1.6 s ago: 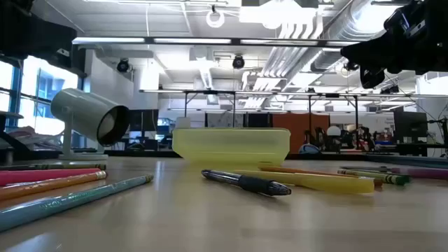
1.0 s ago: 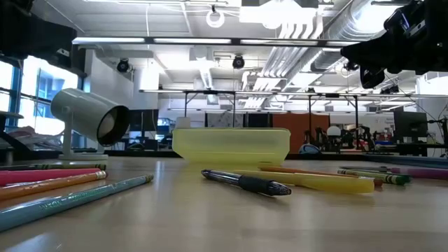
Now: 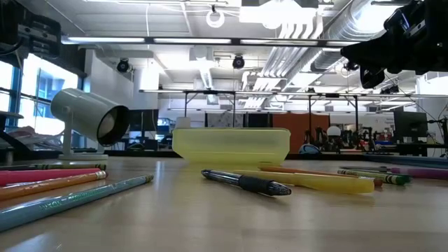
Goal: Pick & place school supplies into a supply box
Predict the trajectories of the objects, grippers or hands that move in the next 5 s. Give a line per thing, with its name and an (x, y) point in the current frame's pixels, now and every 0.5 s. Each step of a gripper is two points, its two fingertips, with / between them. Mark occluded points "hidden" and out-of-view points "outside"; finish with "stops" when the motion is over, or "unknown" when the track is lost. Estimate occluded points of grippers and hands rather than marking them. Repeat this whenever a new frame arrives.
robot's left gripper: outside outside outside (76, 34)/(72, 30) (73, 31)/(68, 27) (88, 33)/(86, 29) (95, 10)/(93, 6) (97, 7)/(96, 4) (97, 8)/(96, 5) (97, 12)/(96, 9) (98, 15)/(97, 11)
robot's right gripper: (342, 52)/(342, 52) (342, 52)/(342, 52) (339, 55)/(339, 55) (338, 57)/(338, 57) (338, 61)/(338, 61) (338, 46)/(338, 46) (327, 59)/(327, 59) (321, 65)/(321, 65) (320, 90)/(320, 90) (332, 98)/(332, 98) (336, 126)/(336, 126)

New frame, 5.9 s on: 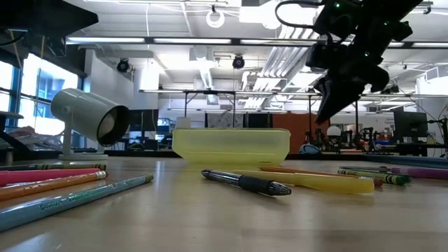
purple scissors: (405, 172) (405, 172) (405, 172) (405, 172) (405, 172) (400, 171) (378, 170) (364, 169) (348, 141) (277, 93) (255, 120)
robot's right gripper: (318, 124)/(318, 124) (335, 133)/(334, 132) (350, 134)/(345, 134) (418, 133)/(418, 137) outside/(447, 166) outside/(444, 185) (393, 176)/(388, 173) (377, 176)/(373, 173) (370, 143)/(370, 143) (266, 89)/(266, 89) (260, 125)/(260, 125)

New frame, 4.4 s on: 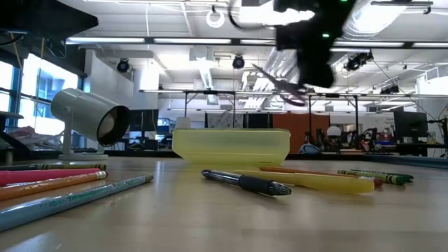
purple scissors: (282, 86) (257, 119) (249, 124) hidden hidden hidden hidden hidden hidden hidden hidden
robot's left gripper: (98, 20)/(97, 17) (98, 20)/(97, 18) (98, 20)/(97, 17) (98, 20)/(97, 17) (98, 20)/(97, 17) (98, 21)/(97, 18) (98, 23)/(97, 19) outside outside (101, 62)/(100, 52) (89, 120)/(90, 121)
robot's right gripper: (291, 86)/(291, 86) (259, 120)/(259, 120) (268, 139)/(268, 138) (263, 135)/(261, 131) (234, 139)/(235, 136) (217, 146)/(217, 142) (208, 129)/(208, 124) (211, 56)/(213, 53) (249, 40)/(249, 39) (258, 50)/(257, 49) (258, 50)/(258, 50)

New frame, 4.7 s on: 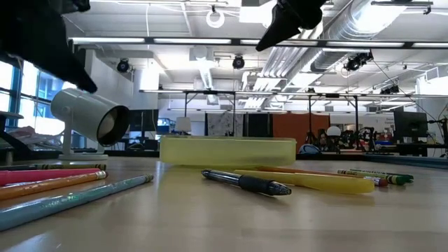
black crayon: (69, 167) (69, 167) (69, 167) (70, 167) (80, 168) (82, 168) (78, 168) (73, 168) stops
robot's left gripper: (96, 92)/(95, 90) (90, 141)/(93, 145) (96, 166)/(98, 168) (92, 170)/(93, 170) (121, 151)/(121, 151) (113, 164)/(118, 163) (117, 181)/(122, 183) (118, 172)/(119, 172) (114, 163)/(116, 162) (109, 108)/(109, 102) outside
robot's right gripper: (258, 50)/(258, 49) (259, 51)/(259, 50) (267, 58)/(266, 57) (271, 61)/(269, 60) (275, 64)/(273, 63) (276, 61)/(273, 62) (277, 62)/(274, 62) (276, 61)/(273, 61) (276, 61)/(273, 61) (276, 61)/(273, 61) (273, 59)/(270, 59)

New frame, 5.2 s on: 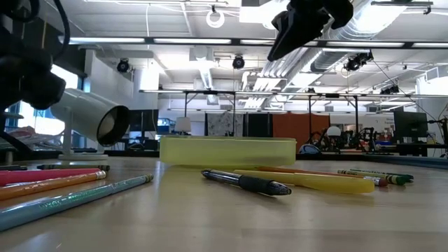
green crayon: (382, 174) (382, 174) (382, 174) (382, 174) (382, 174) (382, 174) (382, 174) (382, 174) (382, 174) (385, 174) (342, 150)
pink marker: (43, 176) (14, 177) (26, 176) stops
robot's left gripper: outside outside (30, 167)/(39, 161) (33, 166)/(43, 158) (49, 156)/(60, 147) (124, 101)/(130, 86) (136, 105)/(143, 91) (145, 115)/(152, 101) (146, 113)/(153, 99) stops
robot's right gripper: (273, 59)/(270, 59) (273, 58)/(270, 59) (300, 71)/(292, 73) (348, 124)/(344, 126) (316, 124)/(315, 124) (300, 121)/(300, 120) (290, 118)/(292, 118) (344, 129)/(344, 130) (366, 137)/(366, 138) (368, 182)/(370, 180) (361, 176)/(361, 175)

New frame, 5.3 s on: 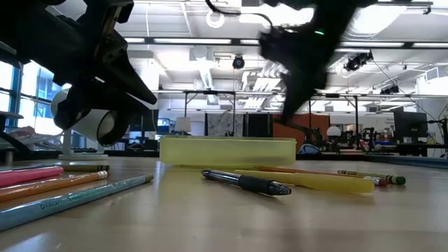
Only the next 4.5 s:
orange pencil: (320, 174) (320, 174) (320, 174) (320, 174) (320, 174) (321, 176) (371, 184) (358, 166) (329, 146) (259, 124)
robot's left gripper: (149, 112)/(156, 99) (152, 120)/(158, 108) (150, 123)/(156, 111) (146, 125)/(152, 113) (147, 124)/(154, 112) stops
robot's right gripper: (273, 119)/(274, 119) (241, 130)/(242, 129) (265, 116)/(268, 117) (315, 145)/(317, 145) (323, 177)/(322, 174) (354, 202)/(352, 199) (413, 209)/(412, 209) (403, 197)/(402, 197) (357, 148)/(357, 148) (274, 128)/(274, 128)

